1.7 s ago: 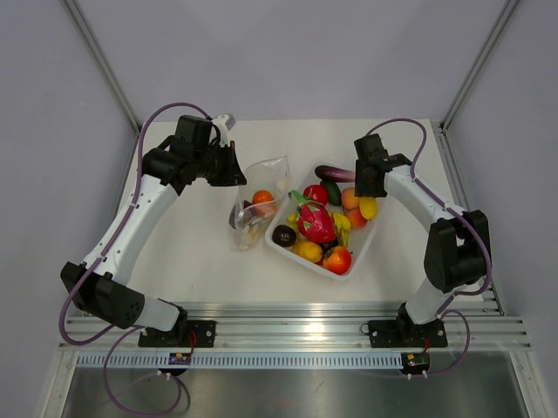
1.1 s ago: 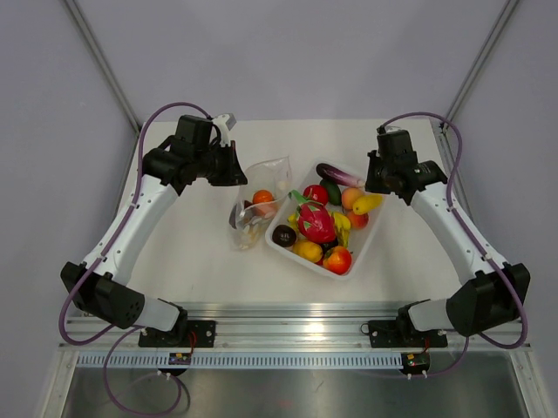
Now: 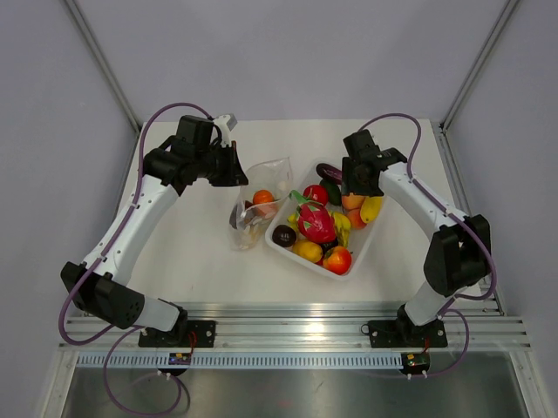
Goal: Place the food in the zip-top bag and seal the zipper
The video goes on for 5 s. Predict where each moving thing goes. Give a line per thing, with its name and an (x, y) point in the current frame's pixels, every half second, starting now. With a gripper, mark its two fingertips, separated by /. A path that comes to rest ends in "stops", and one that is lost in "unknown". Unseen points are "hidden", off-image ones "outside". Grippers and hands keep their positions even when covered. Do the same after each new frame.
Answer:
purple eggplant: (339, 177) (339, 177) (338, 177) (338, 180) (344, 178) (318, 163) hidden hidden hidden (269, 205) (269, 205)
robot's right gripper: (349, 194)/(370, 194) (346, 184)/(363, 178) (343, 187)/(356, 176) (340, 186)/(350, 176) (343, 178)/(353, 170) (324, 174)/(333, 163) (306, 191)/(310, 177) (306, 188)/(307, 174) (295, 185)/(294, 166) (288, 188)/(289, 163) (315, 150)/(341, 144)

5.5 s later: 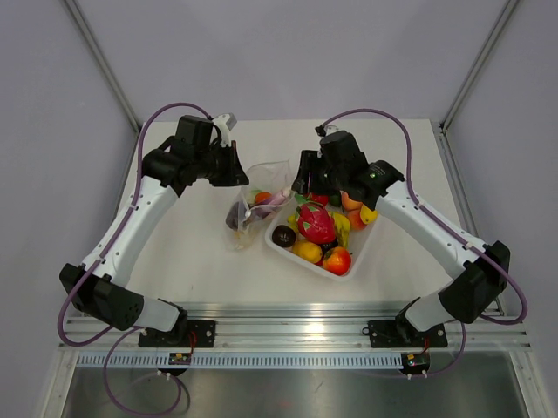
purple eggplant: (268, 206) (267, 207) (259, 209) (260, 212) (256, 214) stops
long yellow fruit: (371, 207) (371, 207) (371, 207) (371, 207) (371, 207) (371, 207) (371, 207) (371, 207) (370, 207) (370, 206) (338, 198)
robot's left gripper: (248, 181)/(248, 181) (248, 181)/(248, 181) (235, 176)/(235, 176) (241, 187)/(241, 187) (245, 192)/(245, 192) (246, 182)/(246, 182) stops
robot's right gripper: (294, 187)/(311, 187) (290, 195)/(297, 195) (282, 175)/(282, 175) (275, 180)/(275, 180) (271, 181)/(271, 181) (290, 168)/(307, 167) (359, 197)/(382, 199) (358, 208)/(380, 209) (355, 209)/(377, 209) (363, 210)/(374, 210) (356, 191)/(371, 192)

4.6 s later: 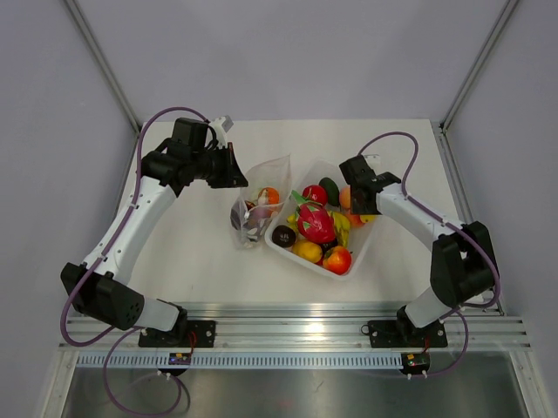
long yellow fruit: (370, 206) (333, 197) (297, 187) (268, 185) (257, 183) (248, 195) stops
robot's right gripper: (362, 210)/(375, 210) (353, 189)/(367, 190) (295, 189)/(307, 188) (267, 194)/(278, 195) (255, 184)/(266, 189) (246, 184)/(265, 191) (275, 174)/(288, 176) (345, 197)/(367, 199) (344, 204)/(368, 204) (340, 197)/(366, 196) (346, 194)/(369, 194)

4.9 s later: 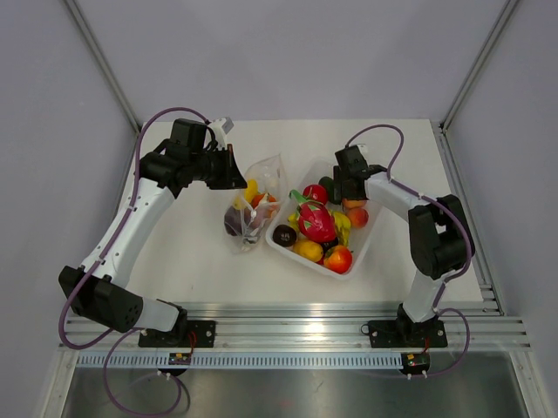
orange peach: (354, 198) (336, 179) (296, 169) (266, 176) (262, 182) stops
reddish peach: (357, 217) (360, 212) (359, 211) (357, 212) (357, 212) (357, 212) (357, 212) (357, 212) (357, 193) (321, 177) (276, 178)
robot's right gripper: (344, 196)/(367, 195) (347, 171)/(372, 174) (281, 162)/(307, 159) (254, 177)/(278, 173) (254, 172)/(282, 166) (292, 183)/(313, 181) (345, 194)/(365, 196) (349, 210)/(371, 210) (353, 207)/(366, 207) (327, 167)/(340, 167) (266, 184)/(278, 183)

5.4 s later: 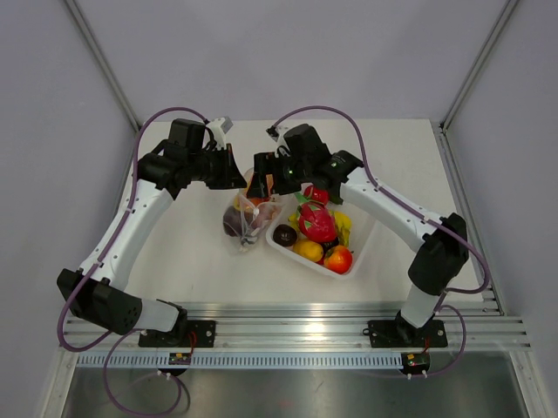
clear polka-dot zip-top bag: (255, 206) (255, 206) (253, 207) (250, 205) (244, 203) (237, 202) stops
purple eggplant: (253, 224) (254, 225) (253, 225) (247, 223) (238, 221) (229, 220) (229, 220) (229, 220) (228, 221) (227, 220) (222, 211)
long yellow fruit: (245, 197) (245, 198) (244, 199) (245, 196) (239, 194) (230, 193) (230, 193) (230, 194) (230, 194) (231, 193) (238, 189)
orange peach: (262, 183) (262, 183) (261, 184) (264, 183) (256, 184) (244, 185) (243, 185) (243, 185) (242, 185) (245, 184) (258, 187)
reddish peach: (257, 190) (243, 212) (243, 213) (239, 208) (229, 206) (219, 207) (219, 207) (219, 207) (219, 207) (220, 205) (222, 192)
small bright orange fruit: (262, 202) (262, 202) (261, 203) (260, 206) (253, 208) (245, 210) (244, 210) (244, 210) (244, 211) stops
dark purple fruit: (235, 221) (235, 223) (233, 224) (233, 226) (232, 230) (230, 233) (230, 233) (230, 233) (230, 233) (228, 231) (214, 220)
robot's left gripper: (246, 184)/(246, 184) (246, 185)/(246, 185) (246, 184)/(246, 184) (248, 182)/(248, 182) (224, 165)/(245, 165) (185, 192)/(207, 192) (194, 189)/(213, 191) (194, 198)/(215, 199) (197, 206)/(213, 204) (211, 199)/(211, 199) (212, 180)/(212, 180)
robot's right gripper: (249, 195)/(270, 191) (285, 175)/(304, 174) (288, 192)/(289, 192) (262, 192)/(262, 192) (252, 185)/(252, 185) (250, 183)/(250, 183) (249, 183)/(249, 183) (249, 183)/(249, 183) (248, 184)/(248, 184) (248, 185)/(248, 185) (261, 184)/(276, 187)

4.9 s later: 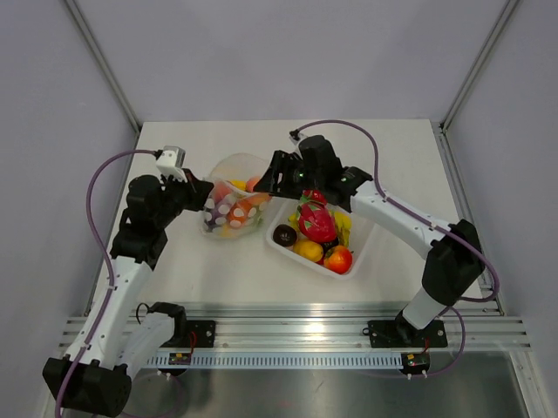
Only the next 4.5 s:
clear polka-dot zip-top bag: (235, 198) (242, 201) (243, 212) (241, 221) (240, 227) (241, 229) (238, 229) (238, 225) (238, 224) (225, 217)
purple eggplant: (221, 211) (229, 215) (235, 227) (236, 235) (235, 239) (236, 240) (234, 241) (230, 235) (229, 231) (207, 220)
orange peach: (256, 186) (269, 189) (265, 198) (259, 204) (258, 207) (259, 206) (257, 205) (261, 203) (264, 204) (254, 214)
reddish peach: (221, 192) (231, 193) (235, 206) (236, 215) (237, 218) (237, 219) (234, 219) (234, 213) (238, 208) (227, 206)
small bright orange fruit: (240, 212) (247, 217) (254, 225) (256, 231) (256, 234) (256, 235) (254, 236) (251, 232) (249, 230) (226, 230)
dark purple fruit: (214, 220) (216, 221) (219, 231) (219, 237) (218, 239) (218, 240) (215, 241) (214, 234) (213, 230) (189, 219)
robot's left gripper: (212, 183)/(212, 183) (222, 165)/(222, 165) (232, 196)/(232, 196) (234, 201)/(234, 201) (234, 202)/(234, 202) (234, 204)/(234, 204) (230, 199)/(233, 205) (232, 200)/(232, 200) (225, 194)/(225, 194) (207, 174)/(207, 174)
robot's right gripper: (255, 188)/(270, 192) (276, 172)/(288, 167) (261, 193)/(264, 179) (244, 192)/(242, 174) (236, 204)/(231, 188) (230, 197)/(230, 196) (227, 193)/(227, 193) (225, 190)/(225, 190) (226, 190)/(226, 190) (230, 192)/(230, 192)

